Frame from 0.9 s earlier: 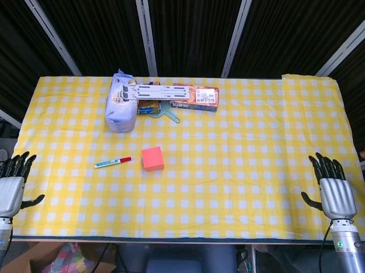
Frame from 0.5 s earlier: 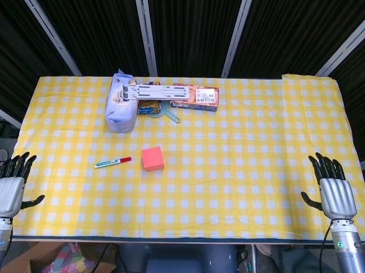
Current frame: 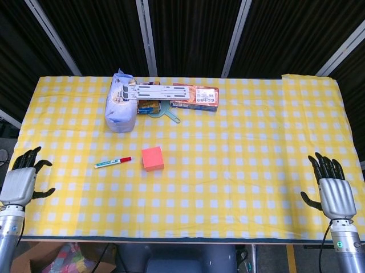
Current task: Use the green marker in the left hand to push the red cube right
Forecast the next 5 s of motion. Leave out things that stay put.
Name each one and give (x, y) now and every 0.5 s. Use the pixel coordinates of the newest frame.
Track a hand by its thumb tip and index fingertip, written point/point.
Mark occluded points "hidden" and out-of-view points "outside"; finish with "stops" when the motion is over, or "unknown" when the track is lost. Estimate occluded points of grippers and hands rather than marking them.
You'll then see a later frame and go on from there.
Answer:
green marker with red cap: (113, 163) (113, 163) (113, 163) (113, 163) (113, 162) (113, 160) (122, 159) (143, 161) (143, 161) (156, 163) (171, 165)
red cube: (153, 159) (153, 159) (153, 159) (153, 159) (153, 159) (153, 159) (154, 159) (172, 163) (176, 164) (184, 165) (200, 169)
left robot hand: (54, 189)/(52, 165) (86, 169)/(85, 159) (98, 167)/(96, 158) (106, 166)/(105, 159) (107, 165)/(106, 160) (105, 162)/(106, 158) (116, 162)/(116, 157) (136, 162)/(137, 158) (136, 163)/(136, 158) (148, 164)/(149, 160) (164, 167)/(165, 162)

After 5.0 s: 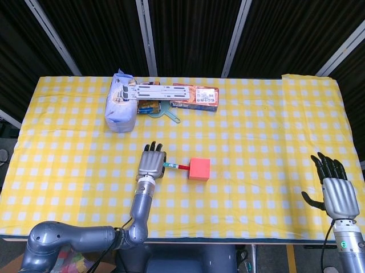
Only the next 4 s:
green marker with red cap: (171, 165) (163, 164) (178, 168) (195, 171) (200, 170) (162, 157) (126, 166) (119, 173) (119, 175)
red cube: (200, 169) (200, 169) (207, 171) (223, 173) (232, 173) stops
left robot hand: (164, 167)/(165, 162) (155, 165)/(156, 160) (171, 169)/(172, 164) (187, 171)/(188, 167) (191, 171)/(193, 166) (154, 158)/(155, 154) (118, 169)/(119, 163) (112, 171)/(112, 152) (75, 178)/(71, 142)

